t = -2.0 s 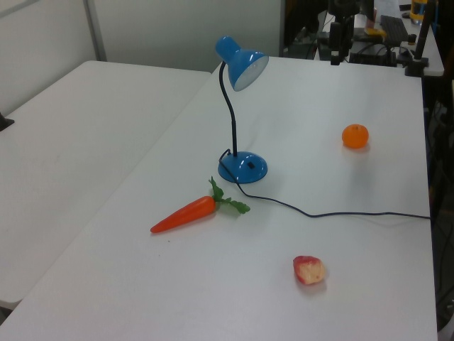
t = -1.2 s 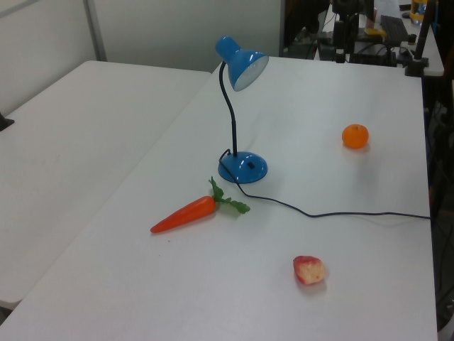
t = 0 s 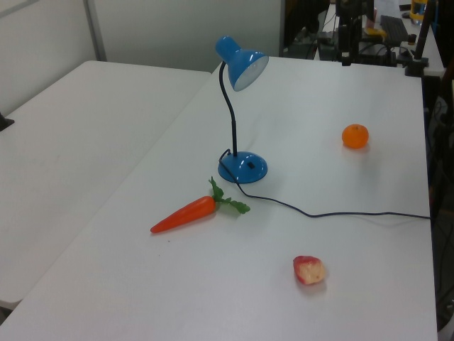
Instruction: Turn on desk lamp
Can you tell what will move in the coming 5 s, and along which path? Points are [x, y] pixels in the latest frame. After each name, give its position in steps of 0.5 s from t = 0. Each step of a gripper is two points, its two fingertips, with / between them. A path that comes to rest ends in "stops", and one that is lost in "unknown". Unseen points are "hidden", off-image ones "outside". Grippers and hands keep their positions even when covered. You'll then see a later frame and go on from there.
gripper: [354, 58]/[347, 66] [353, 64]/[350, 68] [353, 69]/[353, 69] [348, 80]/[348, 80] [334, 93]/[334, 93] [310, 112]/[310, 112] [285, 128]/[285, 128] [272, 137]/[272, 137] [264, 146]/[263, 146] [255, 157]/[255, 157] [251, 157]/[251, 157]

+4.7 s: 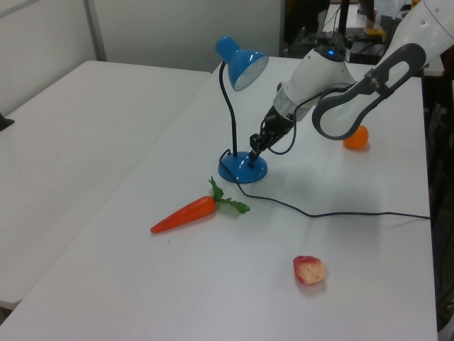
gripper: [252, 158]/[252, 158] [250, 160]/[250, 160] [250, 160]/[250, 161] [250, 161]/[250, 161] [249, 162]/[249, 162] [249, 162]/[249, 162] [248, 156]/[248, 156] [253, 150]/[253, 150] [276, 132]/[276, 132] [302, 122]/[301, 123] [315, 98]/[313, 99]

